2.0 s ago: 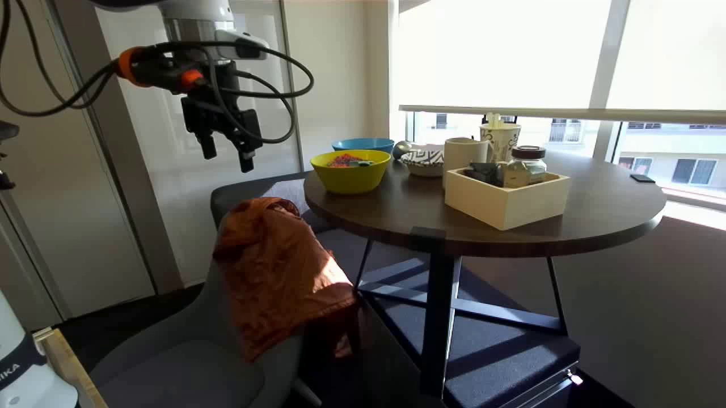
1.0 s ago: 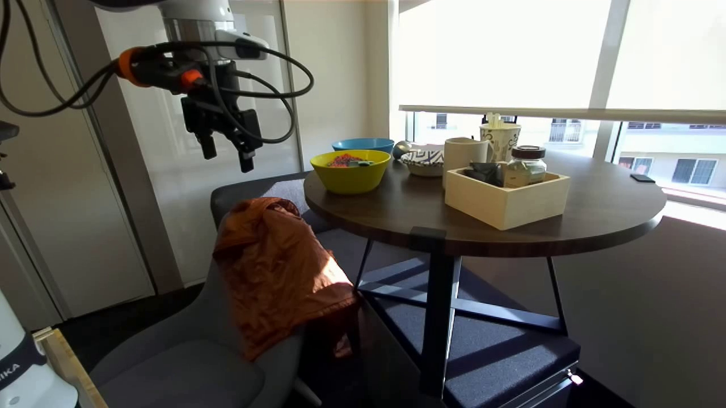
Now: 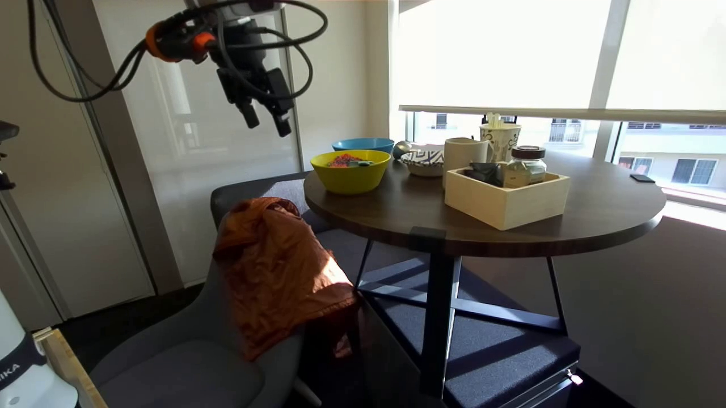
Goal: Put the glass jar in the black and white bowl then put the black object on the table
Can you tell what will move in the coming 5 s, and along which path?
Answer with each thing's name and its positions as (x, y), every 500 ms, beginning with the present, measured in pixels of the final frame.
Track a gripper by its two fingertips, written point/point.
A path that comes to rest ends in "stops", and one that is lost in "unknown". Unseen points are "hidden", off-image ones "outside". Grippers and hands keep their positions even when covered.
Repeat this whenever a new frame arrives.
gripper: (285, 134)/(257, 127) (347, 63)/(324, 68) (410, 32)/(381, 50) (411, 33)/(382, 50) (425, 72)/(393, 86) (454, 120)/(421, 125) (468, 131)/(438, 133) (521, 156)/(492, 149) (540, 146)/(511, 139) (538, 150)/(512, 144) (537, 154)/(513, 149)

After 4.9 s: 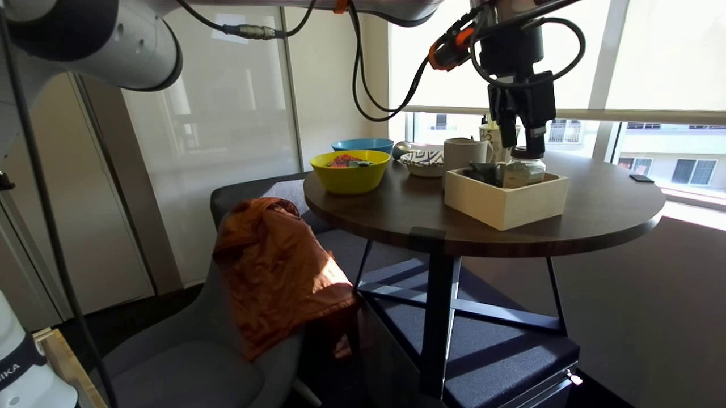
glass jar with dark lid: (524, 178) (524, 177) (519, 171) (510, 130) (479, 69) (427, 56) (410, 83) (416, 105) (421, 134) (422, 142) (422, 145)
gripper: (536, 152)/(512, 147) (540, 167)/(523, 162) (538, 163)/(525, 159) (526, 115)/(511, 114) (499, 34)/(482, 40) (429, 29)/(414, 33) (419, 60)/(404, 61) (432, 97)/(421, 95) (430, 122)/(421, 121) (427, 134)/(419, 132) (429, 139)/(421, 136)

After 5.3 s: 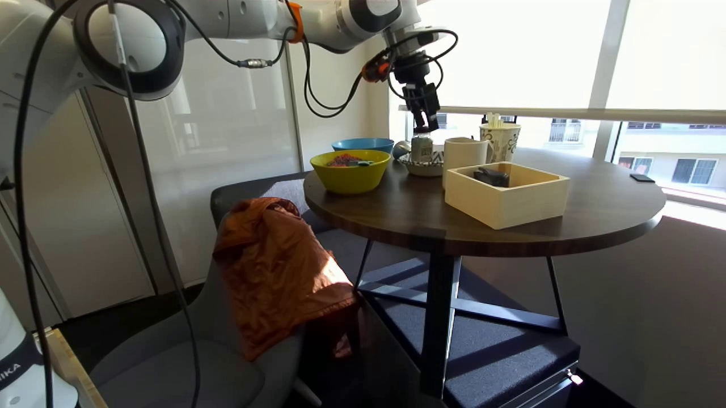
gripper: (434, 130)/(422, 127) (452, 95)/(439, 90) (463, 94)/(443, 84) (461, 93)/(441, 83) (490, 117)/(478, 109) (476, 168)/(481, 159) (471, 169)/(488, 157) (474, 183)/(494, 171) (484, 184)/(494, 178) (503, 171)/(513, 165) (489, 176)/(514, 164)

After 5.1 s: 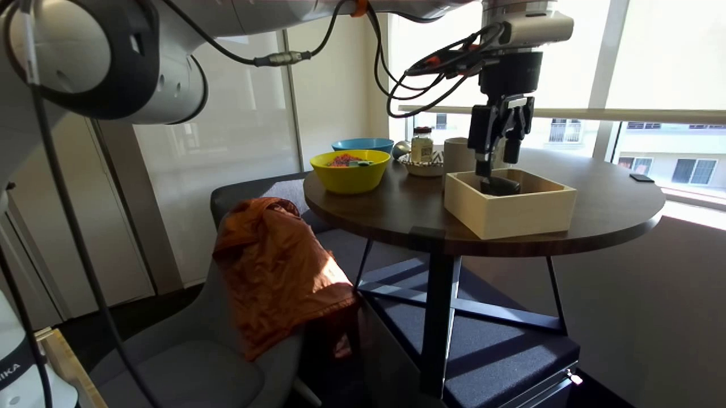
black rounded object: (499, 193) (498, 194) (496, 194) (495, 194) (496, 194) (496, 194) (494, 195) (492, 194) (496, 173) (487, 117) (456, 50)
gripper: (485, 176)/(511, 165) (478, 185)/(504, 176) (477, 193)/(490, 188) (494, 153)/(494, 152) (495, 102)/(499, 98) (491, 173)/(502, 162) (492, 196)/(504, 184) (486, 194)/(490, 190) (489, 186)/(490, 185) (500, 107)/(501, 106) (453, 46)/(452, 46)

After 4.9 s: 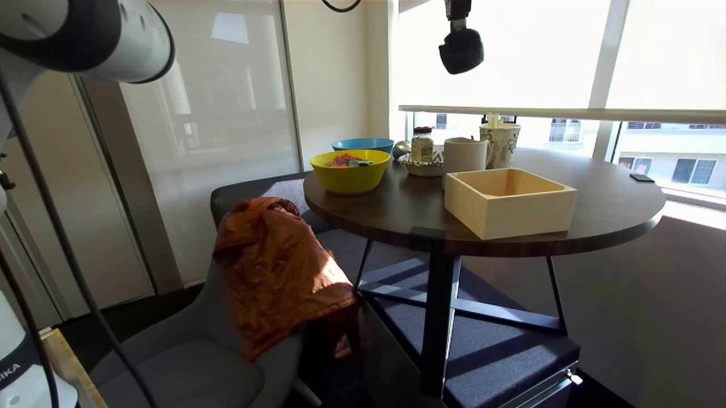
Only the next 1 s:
black rounded object: (462, 51) (423, 85) (392, 202)
gripper: (460, 49)/(459, 49) (424, 47)/(421, 47) (419, 45)/(406, 46)

